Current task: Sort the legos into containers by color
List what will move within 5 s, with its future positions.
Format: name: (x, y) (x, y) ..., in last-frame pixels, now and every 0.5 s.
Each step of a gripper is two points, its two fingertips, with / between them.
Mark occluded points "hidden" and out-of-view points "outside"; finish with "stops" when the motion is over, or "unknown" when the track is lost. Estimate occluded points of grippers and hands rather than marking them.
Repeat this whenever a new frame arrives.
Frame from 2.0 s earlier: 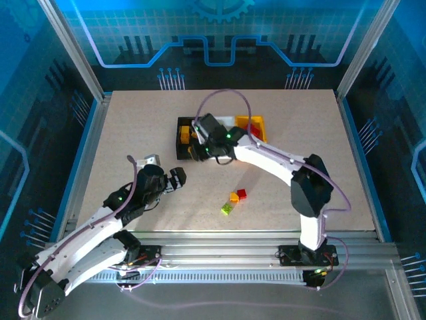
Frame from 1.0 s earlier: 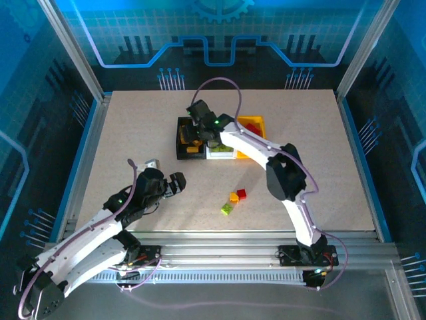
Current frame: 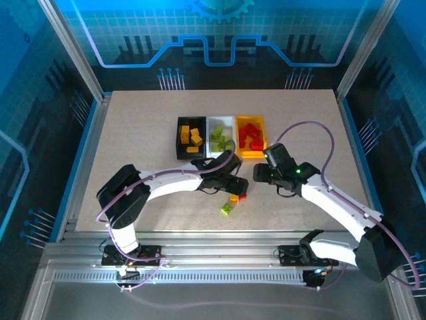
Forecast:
small yellow lego brick: (234, 197) hidden hidden hidden hidden hidden hidden (193, 132) stops
robot's left gripper: (226, 182)/(243, 187) (225, 194)/(241, 203) (229, 195)/(238, 201) (222, 180)/(229, 184) (189, 137)/(198, 137) (187, 130)/(205, 128) (181, 134)/(205, 132) (160, 166)/(184, 162) (158, 169)/(182, 165) (158, 178)/(181, 173) (160, 182)/(183, 177)
robot's right gripper: (259, 172)/(276, 174) (264, 172)/(281, 175) (266, 171)/(283, 174) (265, 171)/(282, 174) (263, 171)/(280, 174) (262, 171)/(279, 174) (237, 191)/(253, 187) (220, 210)/(232, 201) (223, 210)/(229, 205) (215, 147)/(222, 145) (213, 136)/(227, 133)

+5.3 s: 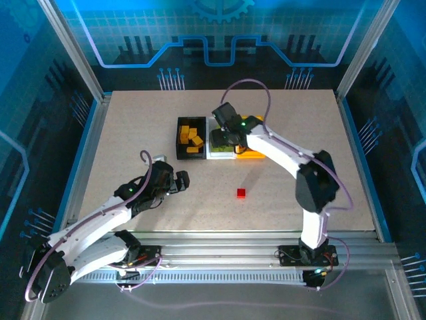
red lego brick: (241, 193) (241, 193) (241, 193) hidden hidden hidden hidden (252, 134) stops
robot's left gripper: (161, 182)/(183, 177) (163, 180)/(185, 175) (164, 182)/(186, 176) (164, 182)/(186, 176) (165, 182)/(187, 177) (164, 180)/(187, 175) (150, 156)/(175, 151) (124, 150)/(148, 145) (135, 154)/(157, 152) (135, 150)/(157, 148) (134, 150)/(157, 148)
robot's right gripper: (217, 140)/(234, 136) (237, 177)/(255, 174) (235, 193)/(251, 190) (238, 191)/(245, 190) (244, 137)/(251, 138) (240, 129)/(256, 131) (244, 137)/(268, 138) (259, 137)/(284, 140) (281, 136)/(307, 137) (279, 155)/(301, 154) (278, 151)/(300, 149)

